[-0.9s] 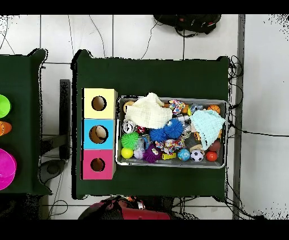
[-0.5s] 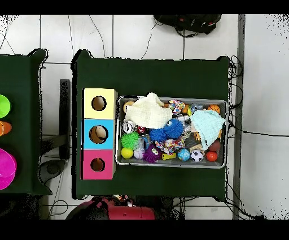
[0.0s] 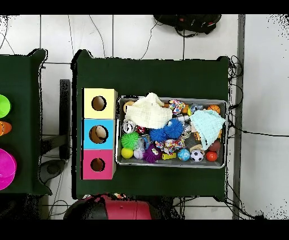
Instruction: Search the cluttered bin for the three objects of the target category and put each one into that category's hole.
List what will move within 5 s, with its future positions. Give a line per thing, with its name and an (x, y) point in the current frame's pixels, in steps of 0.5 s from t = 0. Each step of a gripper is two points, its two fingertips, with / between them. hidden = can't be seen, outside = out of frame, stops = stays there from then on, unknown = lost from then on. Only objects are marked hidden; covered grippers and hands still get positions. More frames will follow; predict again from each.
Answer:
gripper: (121, 199)/(121, 199) (113, 202)/(114, 202) (107, 195)/(107, 195) (105, 177)/(106, 177) (106, 162)/(106, 162) (106, 157)/(107, 157) (104, 160)/(104, 161) (99, 168)/(99, 168) (99, 171)/(99, 171) (102, 176)/(102, 176) (102, 176)/(102, 176)

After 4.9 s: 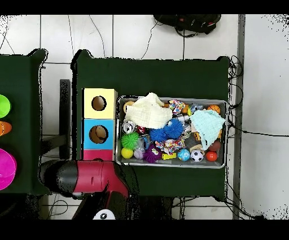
gripper: (102, 176)/(102, 176) (102, 176)/(102, 176) (102, 176)/(102, 176) (101, 173)/(102, 174) (101, 173)/(101, 173) (97, 164)/(97, 164) (97, 160)/(98, 160) (94, 157)/(102, 160) (94, 155)/(102, 159) (94, 153)/(102, 157) (91, 155)/(100, 160)

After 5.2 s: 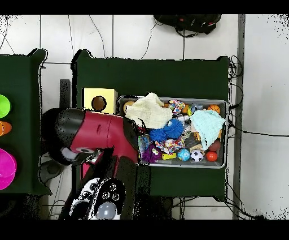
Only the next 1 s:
gripper: (91, 157)/(100, 162) (95, 157)/(95, 157) (93, 157)/(93, 157)

